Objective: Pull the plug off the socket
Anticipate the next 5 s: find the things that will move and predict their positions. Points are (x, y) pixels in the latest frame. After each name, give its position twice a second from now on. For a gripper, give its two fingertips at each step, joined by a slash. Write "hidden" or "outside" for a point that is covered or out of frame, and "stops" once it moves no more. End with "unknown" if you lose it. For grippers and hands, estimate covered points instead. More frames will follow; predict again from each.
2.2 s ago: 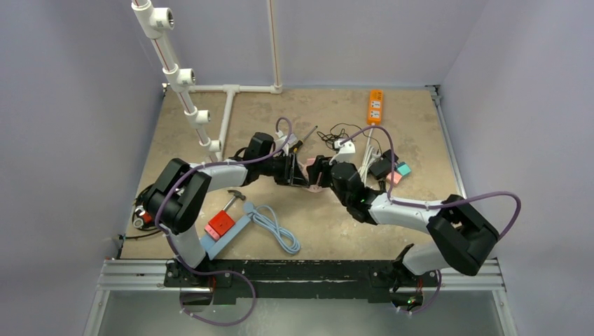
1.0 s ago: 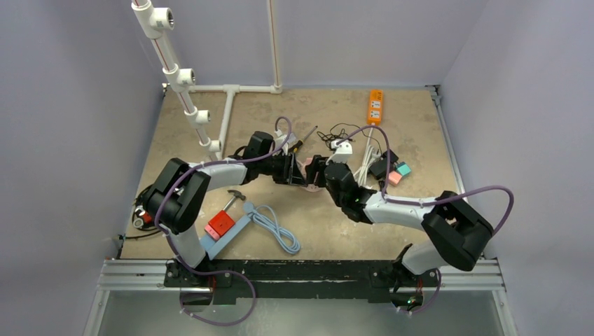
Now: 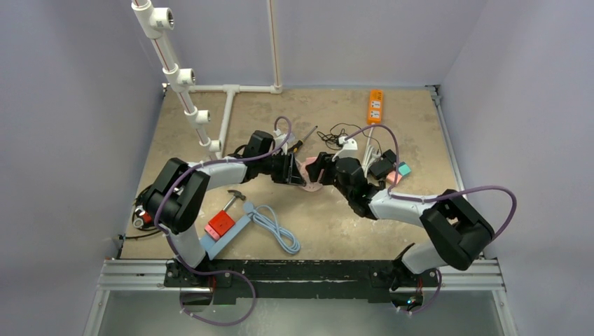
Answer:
round pink socket: (311, 176) (302, 170) (299, 169) (298, 175) (298, 178) (297, 179) (308, 172) (322, 166) (336, 160) (341, 158) (341, 158)
pink cube plug: (315, 166) (312, 161) (317, 156) (366, 152) (377, 164) (373, 181) (375, 194) stops
small white plug: hidden hidden hidden (367, 193) (366, 194) (364, 202) (361, 209) stops
black and yellow screwdriver: (303, 140) (303, 140) (303, 140) (303, 140) (303, 140) (303, 140) (306, 137) (313, 131) (321, 125) stops
robot's left gripper: (300, 182)/(304, 182) (292, 176)/(297, 176) (291, 176)/(297, 175) (289, 172)/(294, 172) (289, 171)/(294, 172) (289, 172)/(294, 172) (300, 164)/(305, 164) (332, 148)/(337, 149) (316, 149)/(336, 152) (277, 133)/(301, 140) (243, 150)/(269, 154)
robot's right gripper: (307, 165)/(322, 165) (305, 162)/(319, 163) (310, 157)/(324, 158) (362, 149)/(375, 155) (370, 162)/(382, 170) (373, 155)/(391, 168) (386, 138)/(405, 150) (384, 140)/(403, 150) (379, 141)/(399, 148) (337, 157)/(355, 153) (286, 224)/(301, 210)

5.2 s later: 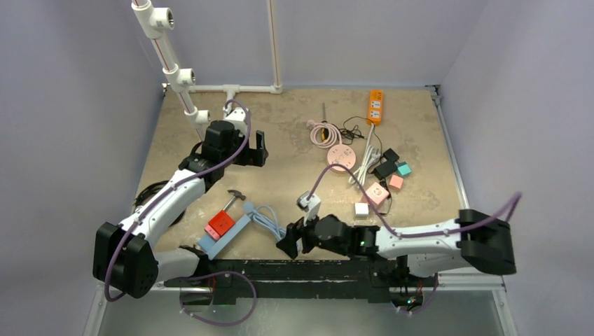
light blue power strip: (226, 236) (226, 236) (226, 236) (228, 235) (250, 212) (283, 174) (283, 171) (283, 172) (286, 173) (292, 176) (298, 179)
red cube plug: (221, 223) (221, 223) (221, 223) (222, 222) (244, 200) (279, 161) (281, 158) (281, 158) (285, 159) (291, 161) (298, 164)
coiled light blue cable: (274, 228) (273, 227) (272, 226) (274, 221) (294, 196) (325, 164) (330, 171) (330, 171) (331, 172) stops
small blue plug: (206, 242) (206, 242) (206, 242) (208, 242) (230, 219) (266, 179) (267, 177) (269, 177) (274, 179) (277, 180) hidden
small hammer: (224, 211) (224, 211) (224, 211) (224, 211) (230, 208) (240, 203) stops
robot's left gripper: (241, 149)/(267, 153) (238, 148)/(265, 151) (238, 148)/(265, 151) (238, 148)/(265, 152) (240, 149)/(266, 152) (249, 153)/(273, 158) (254, 165)/(277, 169) (258, 181)/(278, 181) (263, 179)/(278, 178) (270, 177)/(283, 183) (277, 182)/(288, 193)
robot's right gripper: (277, 242)/(292, 230) (265, 252)/(281, 243) (270, 248)/(286, 240) (274, 245)/(285, 240) (303, 202)/(304, 202) (320, 171)/(331, 170) (300, 148)/(320, 146) (300, 153)/(318, 151) (297, 155)/(315, 152) (297, 156)/(315, 153) (314, 145)/(333, 146)

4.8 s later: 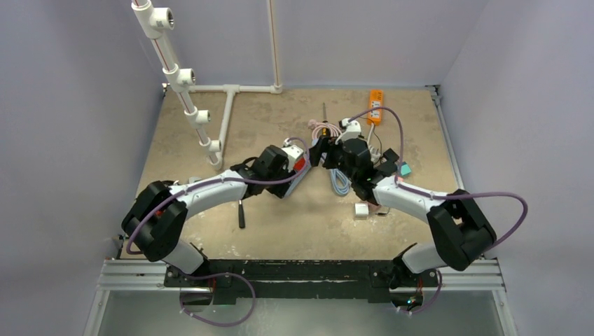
robot's left gripper: (274, 179)/(286, 188) (280, 189)/(290, 200) (281, 189)/(297, 209) (281, 181)/(300, 201) (281, 180)/(296, 191) (285, 182)/(294, 188) (287, 183)/(292, 187) (285, 182)/(291, 185) stops
robot's right gripper: (308, 150)/(327, 149) (314, 145)/(333, 146) (311, 148)/(330, 148) (308, 155)/(328, 152) (304, 159)/(323, 155) (300, 163)/(316, 159) stops

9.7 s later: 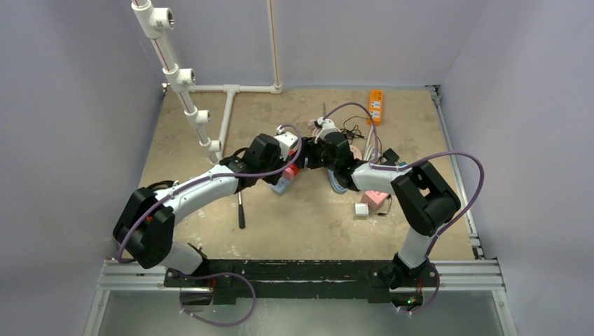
small blue plug: (278, 183) (278, 182) hidden hidden hidden hidden (346, 200) stops
robot's left gripper: (275, 170)/(281, 174) (284, 167)/(289, 171) (321, 184)/(326, 189) (344, 194)/(350, 198) (342, 189)/(360, 201) (320, 179)/(343, 189) (280, 173)/(306, 172) (273, 171)/(298, 168) (269, 175)/(290, 171) (267, 179)/(285, 176) (272, 176)/(288, 171)
robot's right gripper: (292, 157)/(307, 154) (294, 160)/(313, 156) (334, 133)/(357, 135) (358, 137)/(381, 145) (357, 136)/(380, 144) (334, 147)/(355, 146) (326, 152)/(345, 150) stops

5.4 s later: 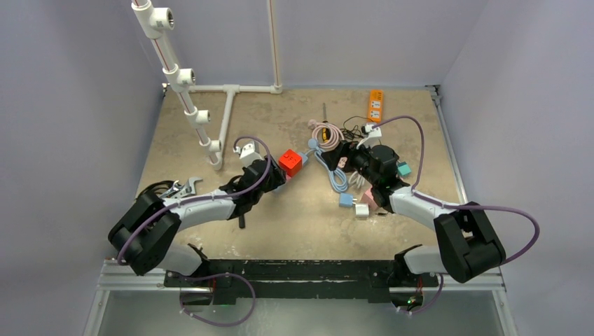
coiled light blue cable: (329, 167) (334, 173) (336, 177) (339, 183) stops
small blue plug: (346, 200) (347, 202) (348, 207) (349, 215) stops
robot's left gripper: (273, 176)/(284, 171) (275, 170)/(279, 168) (272, 168)/(275, 167) (277, 165)/(281, 164) stops
robot's right gripper: (322, 153)/(341, 151) (322, 153)/(341, 151) (320, 153)/(339, 151) (299, 163)/(318, 157) (291, 165)/(314, 163) (277, 164)/(301, 163) (287, 165)/(311, 168) (279, 157)/(304, 161) (286, 159)/(310, 163) (287, 159)/(304, 160) (289, 157)/(305, 157)

